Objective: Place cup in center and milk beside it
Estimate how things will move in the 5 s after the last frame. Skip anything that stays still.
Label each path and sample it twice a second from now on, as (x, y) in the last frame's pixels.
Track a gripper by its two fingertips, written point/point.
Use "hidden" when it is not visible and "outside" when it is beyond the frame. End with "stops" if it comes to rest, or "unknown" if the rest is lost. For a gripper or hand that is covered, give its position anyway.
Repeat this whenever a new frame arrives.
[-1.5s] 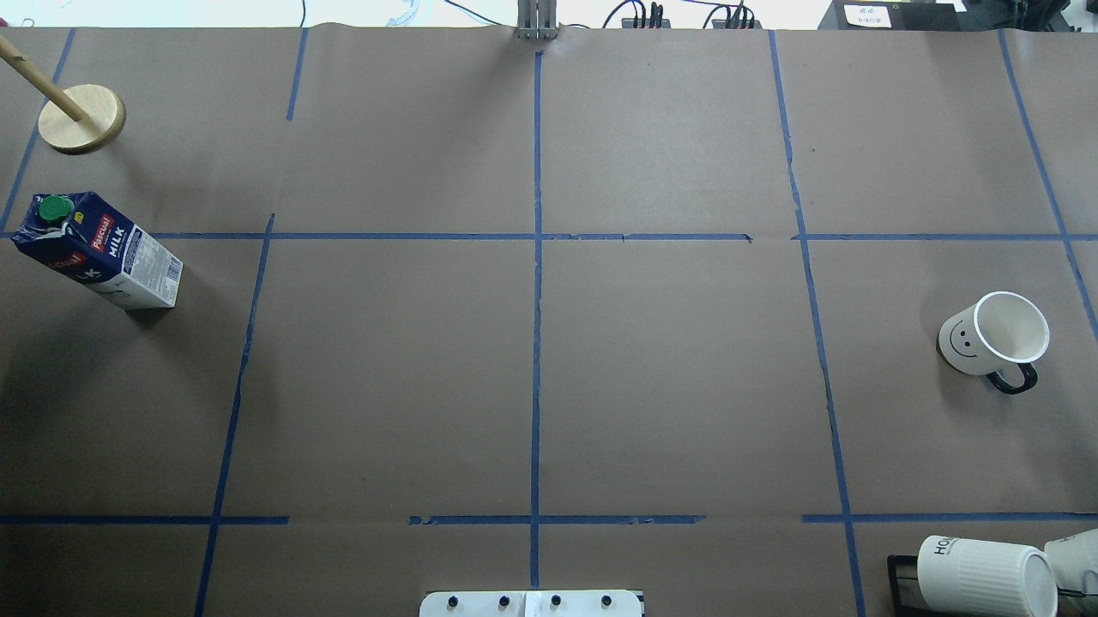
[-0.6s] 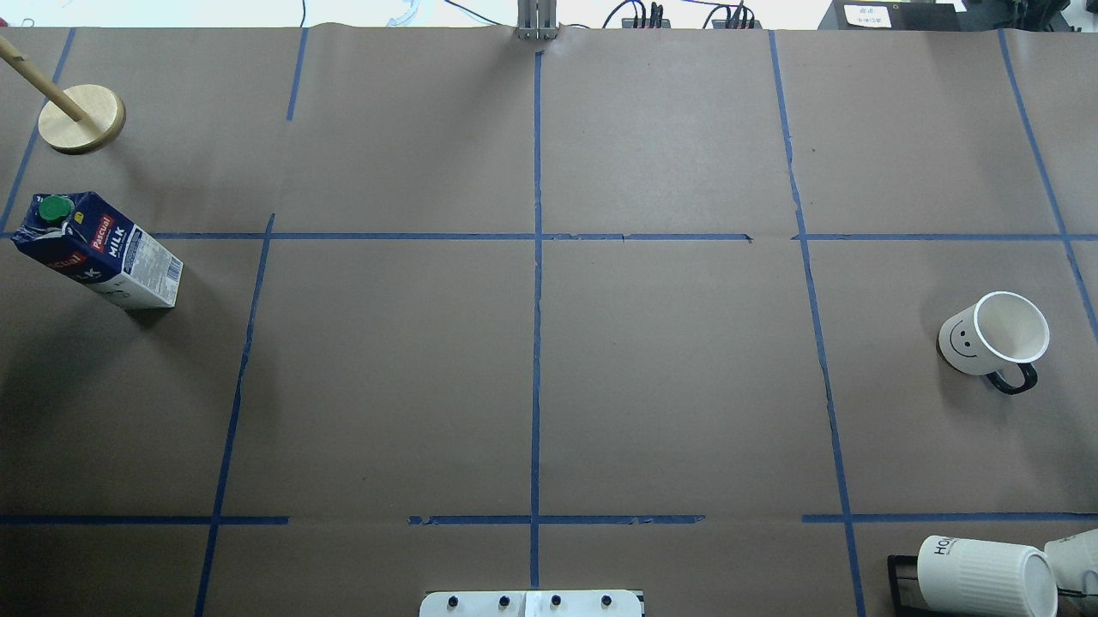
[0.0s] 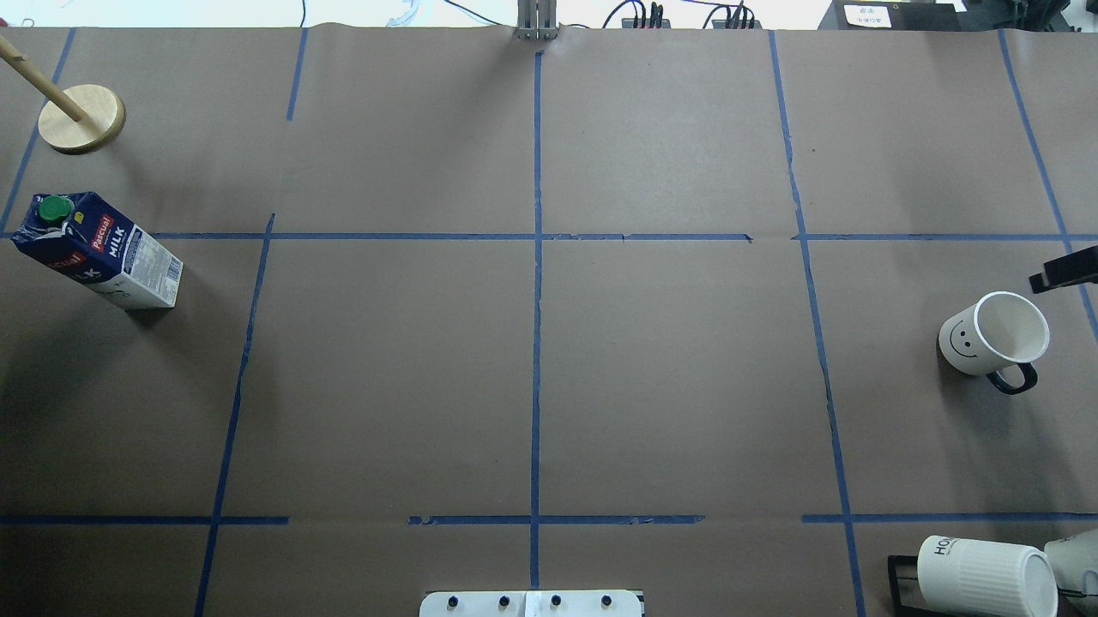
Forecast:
white smiley mug with black handle: (993, 339) (993, 339) (993, 339) (990, 336) (974, 328) (861, 262) (661, 241) (583, 242) (572, 261) (568, 268) (569, 269)
robot's right gripper: (1014, 292)/(1075, 287) (994, 315)/(1053, 309) (996, 325)/(1043, 320) (1011, 324)/(1016, 324) (984, 308)/(988, 307) (852, 253)/(857, 254) (673, 238)/(678, 239) (609, 243)/(613, 244) (597, 263)/(602, 264) (589, 268)/(604, 271) (601, 210)/(666, 224)

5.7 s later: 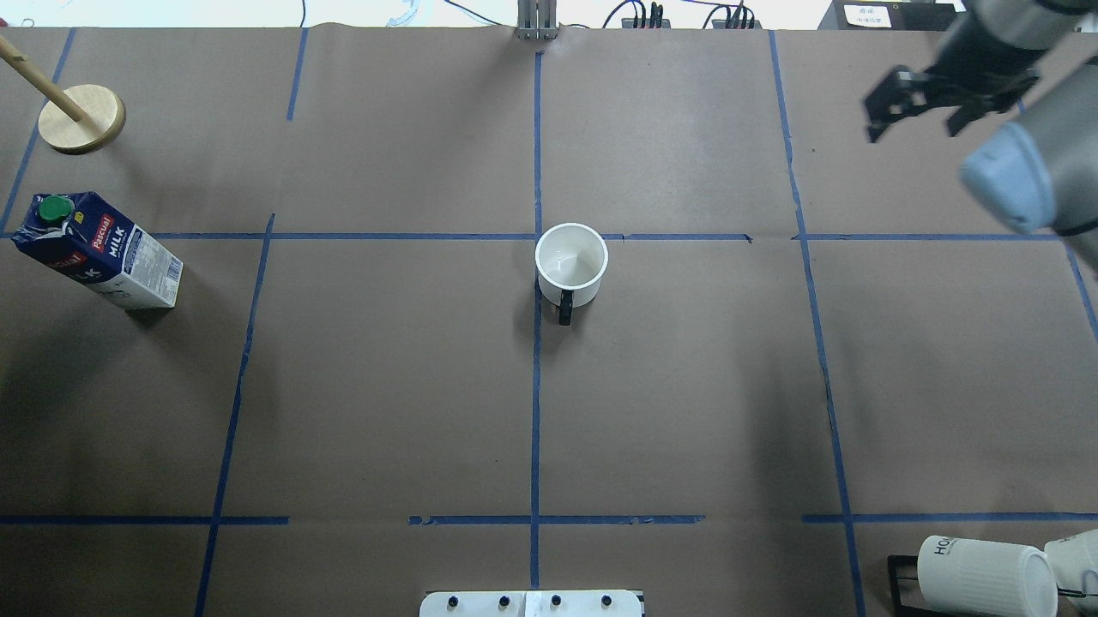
blue milk carton with green cap: (99, 250) (99, 250) (99, 250) (99, 250) (99, 250) (99, 250) (99, 250) (99, 250) (105, 247) (193, 238) (327, 226)
robot's left gripper: outside outside outside outside/(73, 191) (4, 194)/(78, 197) (10, 205)/(84, 208) (20, 220)/(93, 224) (38, 234)/(107, 238) (66, 235)/(101, 238) (99, 198)/(134, 201) (271, 191)/(307, 190)
robot's right gripper: (869, 140)/(941, 134) outside outside outside outside outside outside outside outside stops

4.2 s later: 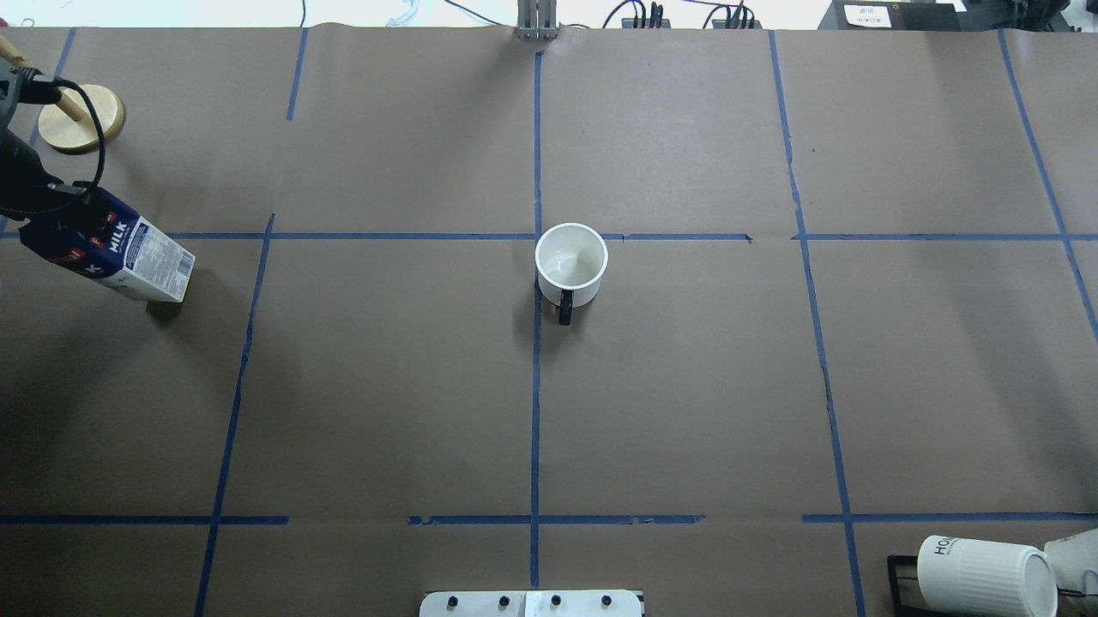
blue milk carton with green cap: (108, 245) (241, 233) (375, 222) (493, 236) (504, 256) stops
robot's left gripper: (72, 229)/(106, 231) (134, 182)/(170, 184) (341, 193)/(377, 192) (468, 212)/(503, 210) (484, 241)/(518, 241) (472, 245)/(524, 244) (451, 219)/(523, 218) (294, 170)/(372, 176) (3, 131)/(78, 150) outside outside

